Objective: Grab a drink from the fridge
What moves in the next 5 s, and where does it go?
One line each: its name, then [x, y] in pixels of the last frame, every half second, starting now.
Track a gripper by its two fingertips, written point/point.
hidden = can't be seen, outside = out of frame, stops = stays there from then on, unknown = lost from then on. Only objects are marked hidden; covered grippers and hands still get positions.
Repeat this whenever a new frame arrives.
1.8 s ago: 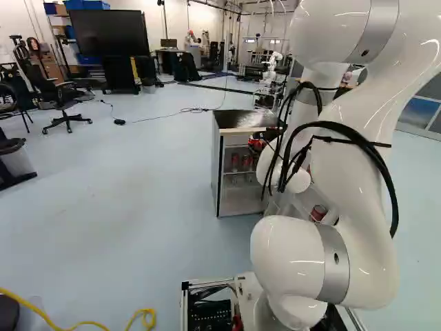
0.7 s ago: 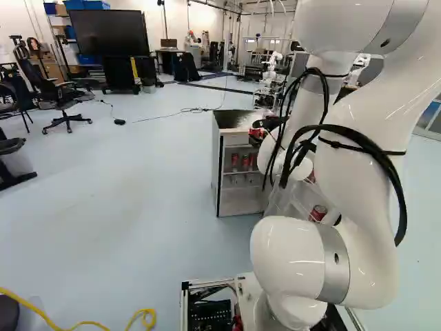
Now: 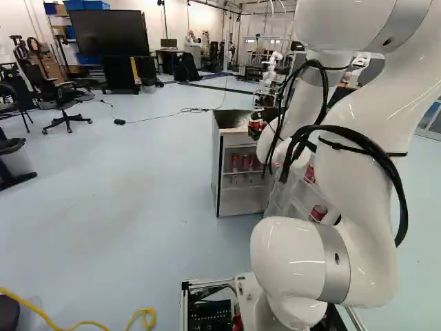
red soda can: [256, 130] [254, 124] [253, 122] [251, 120] stops
robot's right gripper: [249, 126]/[257, 125] [248, 121]/[256, 120] [247, 118]/[255, 117] [245, 119]/[253, 117] [244, 117]/[251, 116] [243, 118]/[253, 116] [239, 120]/[261, 114] [251, 117]/[275, 113] [268, 117]/[294, 116] [284, 118]/[312, 120] [298, 120]/[327, 126]

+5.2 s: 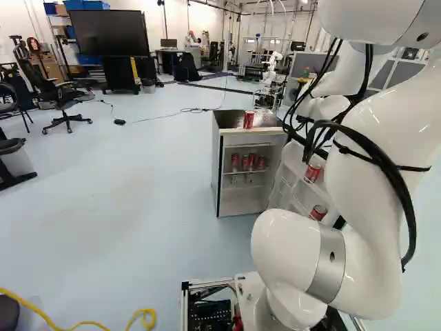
black mini fridge door: [308, 190] [308, 190] [308, 190] [308, 190] [308, 190] [308, 190] [306, 191] [304, 192] [300, 193] [289, 196] [270, 195]
robot's right gripper: [303, 122]/[332, 129] [312, 126]/[341, 138] [317, 133]/[343, 150] [325, 135]/[351, 153] [327, 143]/[352, 161] [327, 151]/[351, 169] [324, 154]/[348, 173] [323, 157]/[347, 177] [319, 159]/[343, 180] [310, 163]/[335, 184] [301, 165]/[326, 187]

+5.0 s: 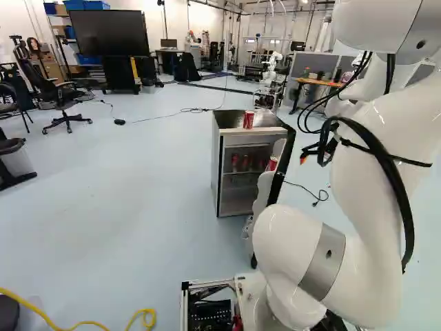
black mini fridge door: [270, 195] [261, 190] [257, 185] [254, 181] [252, 178] stops
robot's right gripper: [301, 165]/[326, 187] [292, 168]/[319, 189] [287, 174]/[317, 192] [282, 180]/[316, 190] [274, 183]/[305, 185] [262, 175]/[290, 174] [250, 166]/[277, 163] [239, 159]/[264, 155] [234, 152]/[257, 148] [233, 149]/[256, 145] [233, 148]/[255, 144]

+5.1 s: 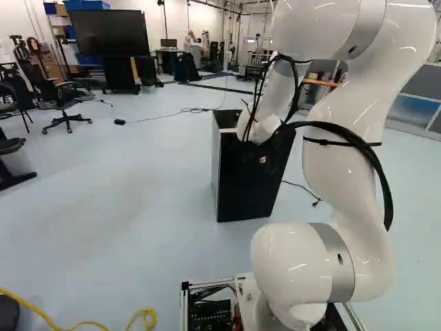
robot's right gripper: [232, 148]/[255, 144] [232, 147]/[255, 143] [233, 148]/[255, 144] [232, 147]/[254, 143] [233, 148]/[255, 144] [234, 148]/[257, 144] [235, 135]/[259, 133] [237, 124]/[262, 123] [237, 118]/[260, 118] [237, 118]/[259, 117] [238, 117]/[257, 117]

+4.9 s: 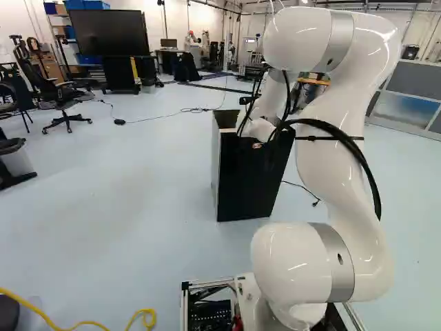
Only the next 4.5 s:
robot's right gripper: [237, 117]/[258, 117] [243, 115]/[251, 115] [244, 109]/[252, 109] [244, 106]/[253, 106] [243, 107]/[252, 107] [242, 110]/[251, 110] [239, 116]/[249, 116] [237, 128]/[248, 127] [236, 138]/[247, 138] [236, 145]/[248, 145]

